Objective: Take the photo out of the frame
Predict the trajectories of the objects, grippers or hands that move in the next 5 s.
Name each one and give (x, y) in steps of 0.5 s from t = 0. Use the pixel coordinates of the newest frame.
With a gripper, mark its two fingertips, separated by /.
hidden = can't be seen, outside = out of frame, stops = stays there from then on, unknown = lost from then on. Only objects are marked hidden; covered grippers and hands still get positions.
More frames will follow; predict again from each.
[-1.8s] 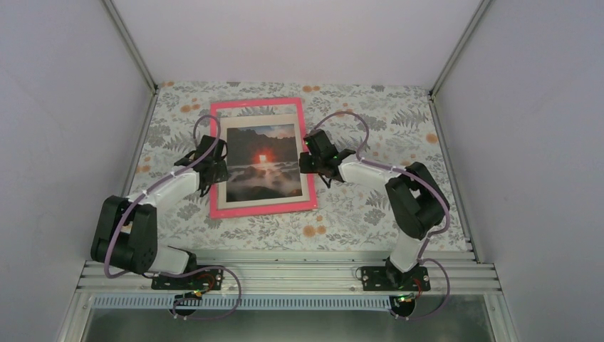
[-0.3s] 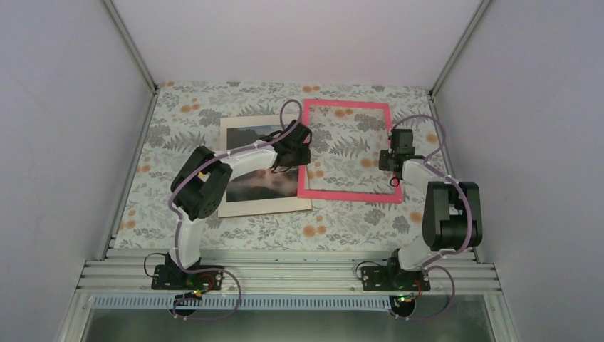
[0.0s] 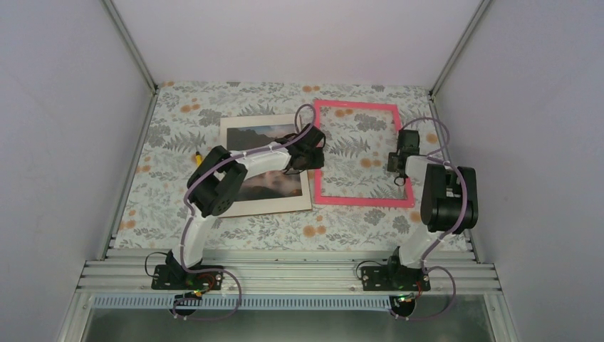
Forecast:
robot's left gripper: (317, 163)/(322, 162) (322, 163)/(327, 162) (320, 161)/(334, 160) (290, 150)/(311, 146) (233, 173)/(255, 164) (210, 191)/(233, 179) (212, 195)/(236, 184) (216, 195)/(239, 185) (220, 193)/(240, 184) stops
robot's right gripper: (403, 162)/(405, 162) (406, 156)/(410, 156) (399, 146)/(415, 149) (352, 141)/(373, 141) (300, 173)/(320, 164) (285, 196)/(305, 185) (289, 199)/(312, 189) (292, 195)/(316, 185) stops

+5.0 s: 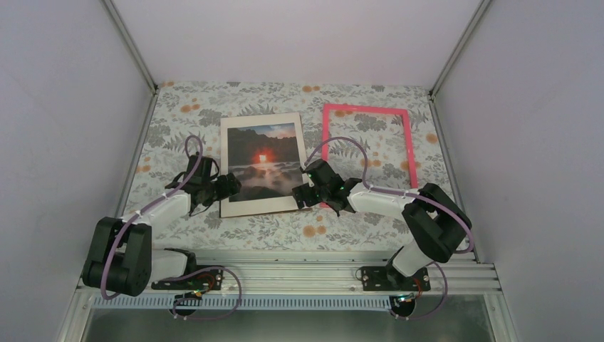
cream mat board: (263, 162) (265, 162) (269, 161) (278, 157) (283, 155) stops
robot's left gripper: (220, 193)/(240, 184) (223, 192)/(243, 184) (228, 190)/(248, 182) (235, 183)/(254, 176) (239, 179)/(258, 171) (217, 181)/(238, 170) (216, 189)/(238, 179) (220, 191)/(241, 181) (220, 190)/(241, 181) (220, 196)/(241, 186) (221, 197)/(242, 188)

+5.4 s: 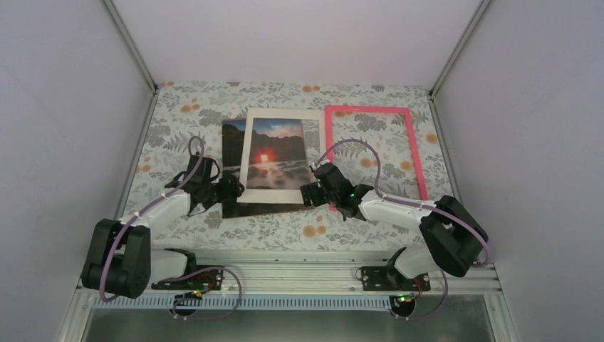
robot's left gripper: (222, 196)/(244, 188) (223, 195)/(245, 187) (223, 194)/(244, 185) (225, 197)/(243, 187) (224, 196)/(239, 185) (228, 193)/(241, 182) (229, 190)/(241, 179) (231, 177)/(238, 169) (233, 165)/(238, 160) (237, 161)/(239, 160) (230, 156)/(230, 156)

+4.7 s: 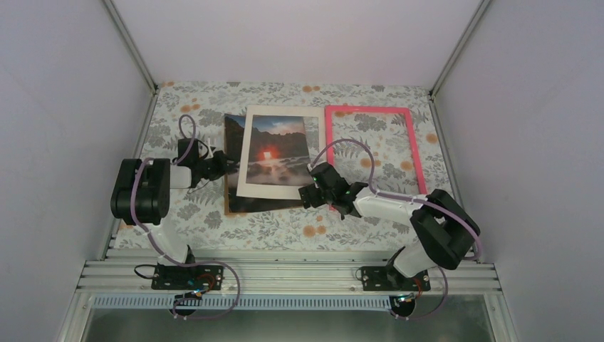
sunset photo: (267, 161) (254, 161) (219, 148) (190, 125) (228, 110) (266, 115) (273, 145) (270, 159) stops
robot's left gripper: (237, 161)/(237, 161) (223, 158)/(223, 158) (198, 144)/(198, 144) (178, 119)/(178, 119) (221, 101)/(221, 101) (254, 94)/(254, 94) (243, 144)/(243, 144) (241, 155)/(241, 155) (231, 156)/(239, 153) (210, 151)/(230, 143) (161, 146)/(192, 136)
robot's right gripper: (301, 192)/(326, 182) (306, 193)/(332, 183) (309, 194)/(334, 184) (309, 191)/(335, 181) (311, 188)/(337, 178) (315, 186)/(342, 177) (315, 186)/(342, 178) (313, 186)/(340, 177) (312, 185)/(339, 176) (336, 156)/(364, 155) (390, 137)/(421, 146)

